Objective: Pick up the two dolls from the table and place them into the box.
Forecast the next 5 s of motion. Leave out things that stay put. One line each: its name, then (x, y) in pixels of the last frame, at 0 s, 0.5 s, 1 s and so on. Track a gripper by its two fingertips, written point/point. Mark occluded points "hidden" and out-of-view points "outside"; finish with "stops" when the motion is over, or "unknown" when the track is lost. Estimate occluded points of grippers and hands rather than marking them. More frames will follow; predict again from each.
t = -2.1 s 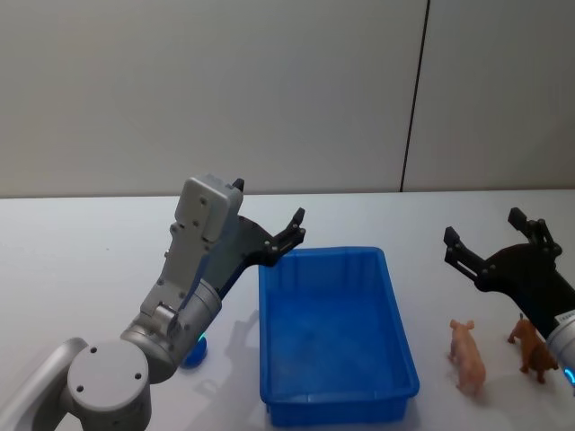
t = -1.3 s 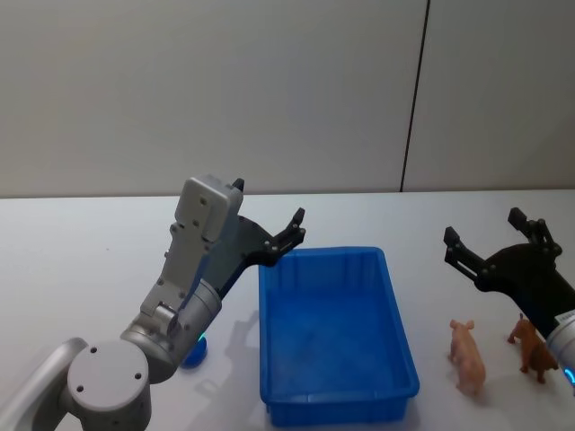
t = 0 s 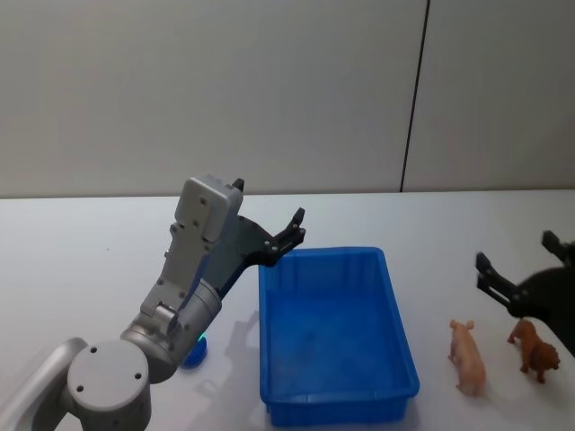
brown toy lion: (534, 348) (534, 348) (534, 348) (534, 348) (534, 348) (533, 346) (518, 342) (510, 340) (503, 342) (505, 340) (504, 332)
robot's right gripper: (481, 264)/(544, 242) (524, 339)/outside (557, 391)/outside (537, 373)/outside (518, 373)/(571, 344) (489, 369)/(538, 339) (483, 359)/(522, 335) (482, 356)/(516, 335) (486, 353)/(514, 336) (489, 348)/(514, 334) (487, 340)/(514, 326)

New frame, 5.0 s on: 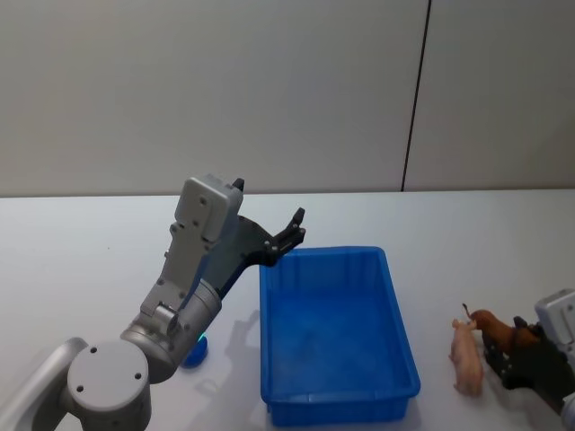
brown toy lion: (504, 332) (509, 291) (496, 246) (445, 232) (379, 242) (343, 322) (338, 338) stops
robot's right gripper: (487, 340)/(514, 326) (494, 300)/(523, 287) (484, 247)/(515, 232) (432, 231)/(460, 213) (363, 248)/(387, 229) (298, 276)/(332, 244) (300, 271)/(340, 234) (385, 256)/(431, 222) (456, 302)/(506, 273) (479, 343)/(532, 318) (462, 368)/(515, 344)

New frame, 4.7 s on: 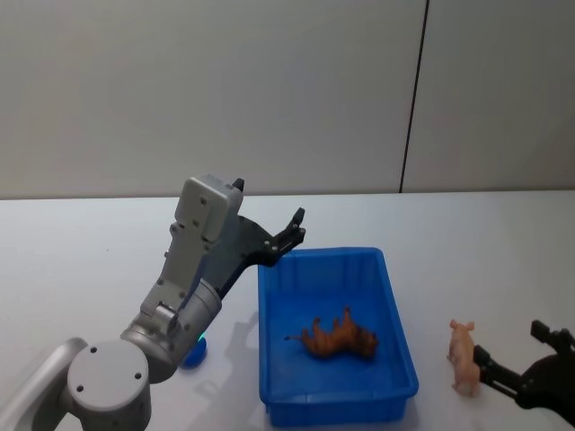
pink toy pig: (465, 357) (465, 357) (465, 357) (465, 357) (465, 357) (466, 356) (464, 351) (469, 327) (451, 282) (408, 260) (345, 326)
robot's right gripper: (477, 356)/(532, 331) (451, 371)/(504, 347) (447, 371)/(501, 350) (437, 364)/(490, 346) (435, 364)/(487, 348) (442, 361)/(475, 352) (449, 360)/(469, 354) (454, 335)/(474, 329) (442, 286)/(463, 279) (395, 268)/(414, 258) (328, 282)/(352, 266)

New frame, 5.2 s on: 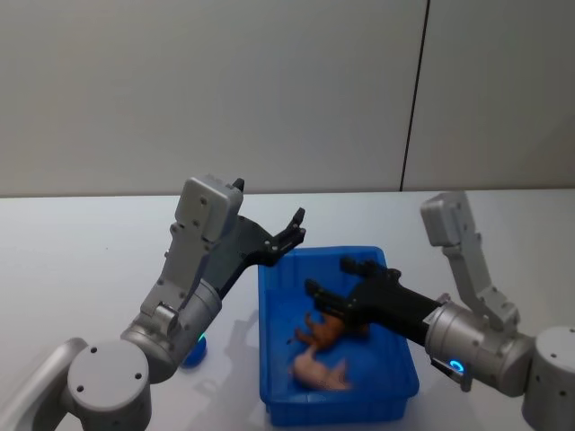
robot's left gripper: (241, 181)/(299, 210) (241, 181)/(299, 210) (241, 181)/(299, 210) (241, 181)/(298, 211) (219, 204)/(277, 231) (176, 261)/(233, 282) (155, 315)/(210, 330) (163, 321)/(212, 335) (164, 329)/(211, 342) (166, 329)/(211, 343) (174, 331)/(204, 340)
robot's right gripper: (310, 288)/(341, 267) (310, 278)/(352, 250) (371, 240)/(418, 216) (452, 228)/(506, 210) (541, 229)/outside outside outside outside stops

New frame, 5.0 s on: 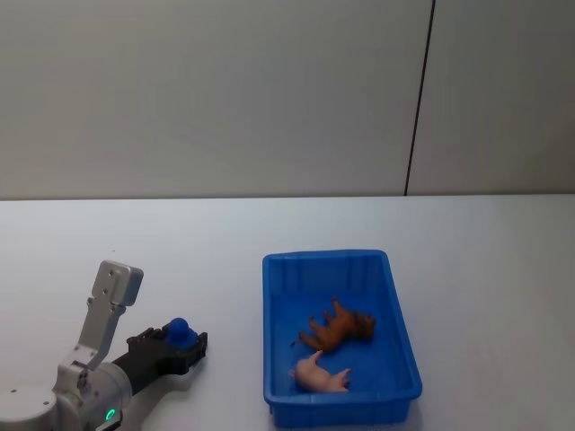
small round blue toy: (181, 339) (181, 335) (178, 294) (201, 244) (236, 222) (284, 245) (314, 274) (311, 286) (308, 298) stops
robot's left gripper: (174, 331)/(204, 340) (176, 326)/(202, 334) (175, 284)/(196, 291) (194, 226)/(213, 234) (243, 213)/(255, 221) (292, 240)/(299, 246) (325, 262)/(338, 274) (321, 251)/(347, 275) (288, 212)/(325, 239) (246, 182)/(291, 206) (197, 159)/(250, 179)
robot's right gripper: outside outside outside outside outside outside outside outside outside outside (521, 235)/outside

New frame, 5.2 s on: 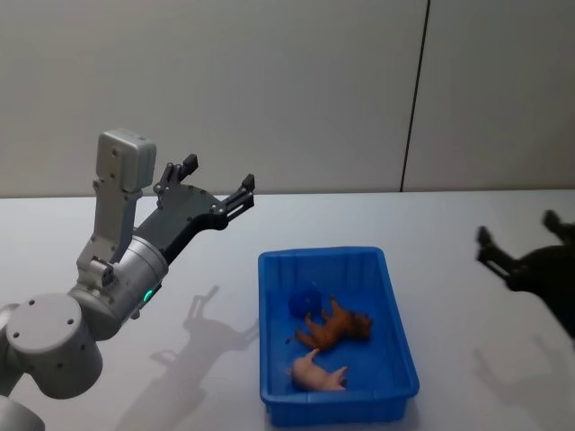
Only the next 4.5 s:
robot's left gripper: (195, 158)/(249, 178) (228, 175)/(284, 202) (241, 181)/(298, 210) stops
robot's right gripper: (479, 236)/(541, 219) (450, 236)/(510, 217) stops

